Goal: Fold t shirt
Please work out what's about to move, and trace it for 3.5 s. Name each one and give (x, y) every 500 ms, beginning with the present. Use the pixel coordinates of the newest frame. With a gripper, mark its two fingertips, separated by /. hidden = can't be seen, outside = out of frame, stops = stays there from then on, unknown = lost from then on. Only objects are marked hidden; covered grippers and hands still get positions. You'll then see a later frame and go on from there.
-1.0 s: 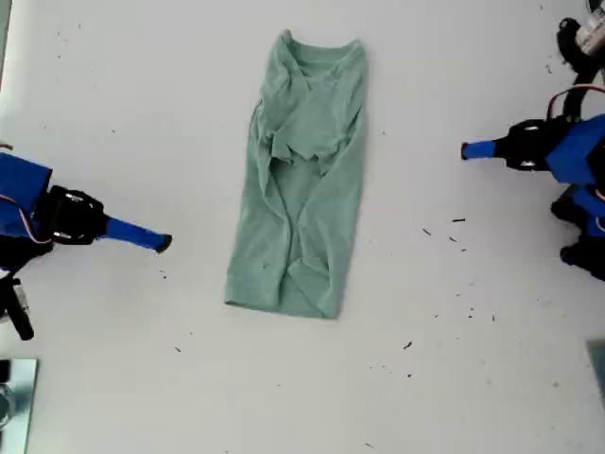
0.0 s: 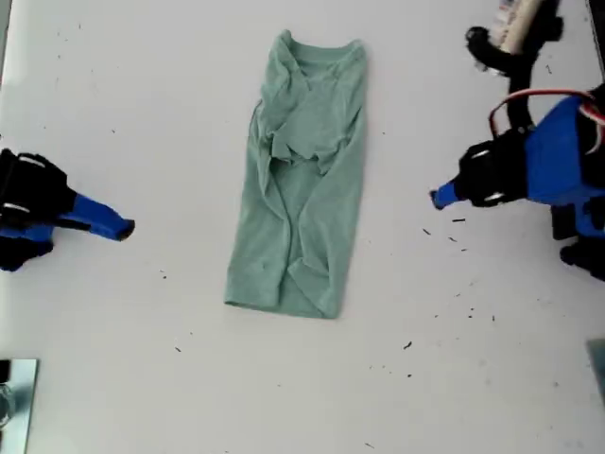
green t-shirt: (301, 184) (300, 184) (300, 184) (299, 187) (288, 236) (278, 233) (271, 186) (269, 165)
robot's left gripper: (145, 236)/(145, 236) (172, 269)/(141, 261) (221, 269)/(187, 258) (235, 282)/(233, 281) (260, 343)/(260, 343) (244, 353)/(243, 353) (242, 148)/(242, 148) (165, 73)/(143, 90)
robot's right gripper: (443, 194)/(440, 194) (375, 229)/(347, 241) (357, 263)/(328, 277) (342, 281)/(335, 285) (344, 286)/(343, 287) (324, 277)/(322, 278) (291, 131)/(290, 132) (360, 9)/(334, 6)

